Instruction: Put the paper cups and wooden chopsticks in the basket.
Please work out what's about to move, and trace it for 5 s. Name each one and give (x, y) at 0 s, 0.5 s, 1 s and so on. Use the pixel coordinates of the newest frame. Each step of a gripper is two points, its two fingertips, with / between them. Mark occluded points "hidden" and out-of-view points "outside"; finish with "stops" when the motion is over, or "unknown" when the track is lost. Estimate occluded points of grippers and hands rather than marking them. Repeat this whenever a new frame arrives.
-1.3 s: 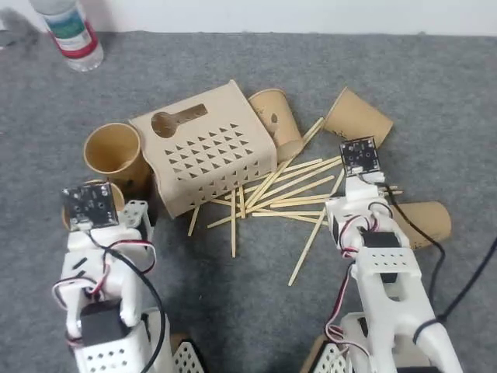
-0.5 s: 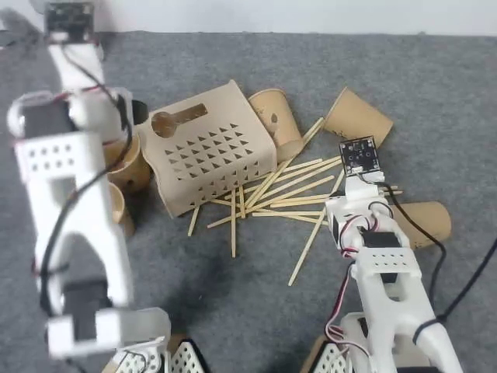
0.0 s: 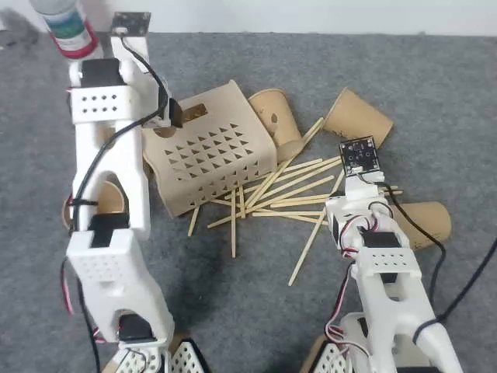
beige plastic basket: (204, 148) (204, 148) (204, 148) (205, 148) (208, 150) (208, 155) (199, 159) (200, 135) (220, 127) (141, 103) (105, 82)
brown paper cup: (117, 158) (116, 157) (115, 157) (113, 157) (108, 159) (104, 161) (109, 159) (116, 157) stops
brown paper cup: (276, 124) (276, 124) (276, 124) (277, 124) (279, 124) (292, 136) (328, 170) stops
wooden chopstick: (317, 227) (317, 227) (317, 227) (317, 227) (317, 227) (321, 231) (335, 243) stops
wooden chopstick: (234, 195) (234, 195) (234, 195) (234, 195) (236, 196) (236, 196) (230, 198) (220, 198) stops
wooden chopstick: (238, 162) (238, 162) (238, 162) (239, 162) (241, 162) (241, 163) (235, 166) (229, 166) stops
wooden chopstick: (283, 162) (283, 162) (283, 162) (283, 162) (284, 163) (284, 164) (279, 163) (271, 160) stops
wooden chopstick: (286, 165) (286, 165) (286, 165) (286, 165) (288, 165) (292, 168) (300, 177) stops
wooden chopstick: (270, 202) (270, 202) (270, 202) (270, 202) (270, 202) (272, 206) (276, 216) stops
left gripper: (134, 122)/(182, 118) (132, 127)/(178, 123) (131, 132)/(173, 128) (131, 137)/(171, 133) (136, 139)/(173, 136) (142, 141)/(173, 139) (150, 131)/(166, 131) (152, 106)/(168, 107) (172, 87)/(187, 95) (105, 89)/(119, 97) (91, 66)/(102, 76)

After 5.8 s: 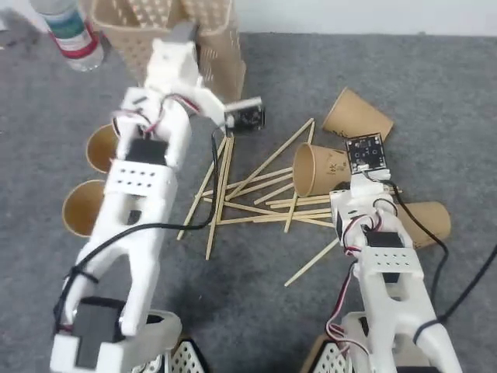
beige plastic basket: (177, 43) (171, 60) (166, 77) (169, 92) (168, 99) (172, 96) (177, 93) stops
left gripper: (185, 33)/(187, 46) (179, 52)/(183, 65) (174, 71)/(178, 85) (176, 80)/(181, 99) (172, 86)/(183, 106) (138, 80)/(161, 98) (99, 82)/(134, 95) (71, 120)/(113, 122) (43, 159)/(92, 148) (54, 165)/(98, 155) (65, 170)/(103, 161)

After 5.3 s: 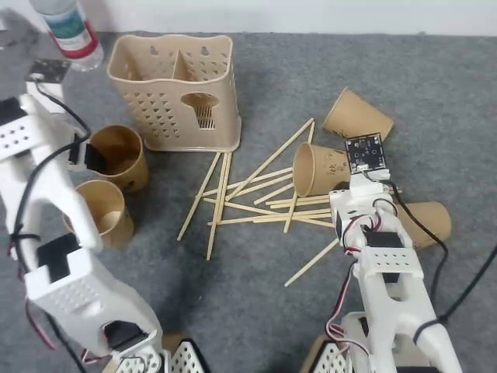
brown paper cup: (117, 158) (117, 158) (117, 158) (117, 159) (117, 160) (118, 162) (118, 157) (106, 130) (122, 89) (171, 48) (194, 34)
left gripper: (71, 173)/(106, 164) (61, 147)/(83, 139) (60, 141)/(78, 133) (68, 153)/(87, 146) (76, 165)/(95, 158) (89, 171)/(104, 166) (94, 158)/(105, 155) (78, 132)/(89, 129) (92, 97)/(103, 95) (139, 56)/(150, 56) (166, 44)/(177, 44)

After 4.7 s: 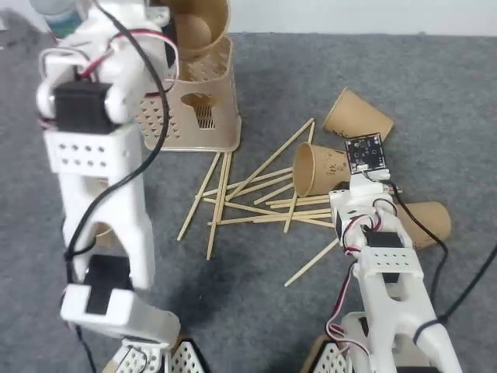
beige plastic basket: (177, 93) (177, 93) (177, 93) (177, 93) (177, 93) (171, 93) (161, 92) (128, 96) (117, 106) stops
brown paper cup: (194, 28) (195, 38) (200, 49) (200, 65) (199, 72) (193, 70) (184, 69) (157, 70) (139, 76) (137, 78) (135, 79)
left gripper: (162, 37)/(172, 37) (170, 48)/(181, 47) (177, 50)/(189, 48) (145, 44)/(186, 31) (103, 54)/(158, 34) (91, 67)/(132, 52) (95, 73)/(117, 65) (72, 82)/(83, 78) (59, 92)/(81, 83) (33, 149)/(63, 137) (22, 200)/(57, 186)

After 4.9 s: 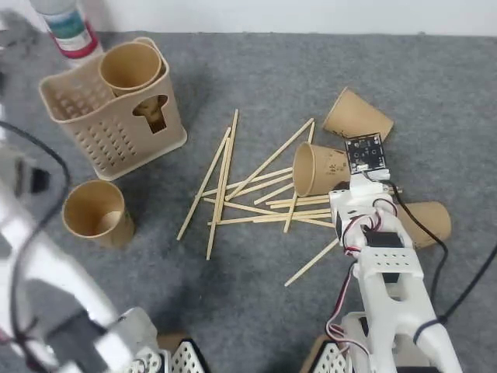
brown paper cup: (98, 214) (98, 214) (99, 214) (93, 211) (87, 208) (75, 187) (55, 138) (86, 76) (124, 39) (136, 37) (135, 41)
left gripper: (12, 194)/(48, 180) (62, 226)/(91, 214) (76, 225)/(89, 218) (68, 218)/(80, 212) (59, 211)/(71, 205) (47, 187)/(59, 182) (27, 137)/(40, 133) (50, 79)/(63, 76) (97, 54)/(108, 51) (113, 54)/(125, 51) (112, 55)/(124, 52)

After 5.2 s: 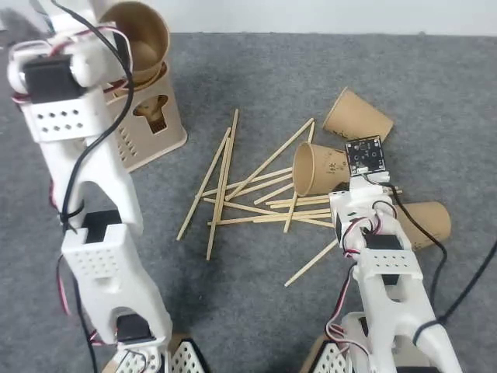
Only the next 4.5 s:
brown paper cup: (134, 43) (135, 53) (122, 51) (133, 73) stops
left gripper: (111, 56)/(123, 52) (104, 55)/(117, 49) (94, 61)/(106, 57) (97, 68)/(109, 63) (103, 77)/(115, 72) (109, 81)/(120, 75) (34, 99)/(48, 91) (29, 131)/(45, 123) (72, 171)/(88, 164) (114, 211)/(132, 205)
right gripper: (339, 191)/(348, 190) (339, 191)/(348, 190) (339, 191)/(348, 190) (337, 190)/(346, 189) (337, 190)/(346, 189) (337, 190)/(346, 189) (337, 190)/(346, 189) (343, 191)/(353, 189) (353, 191)/(363, 189) (363, 191)/(373, 190)

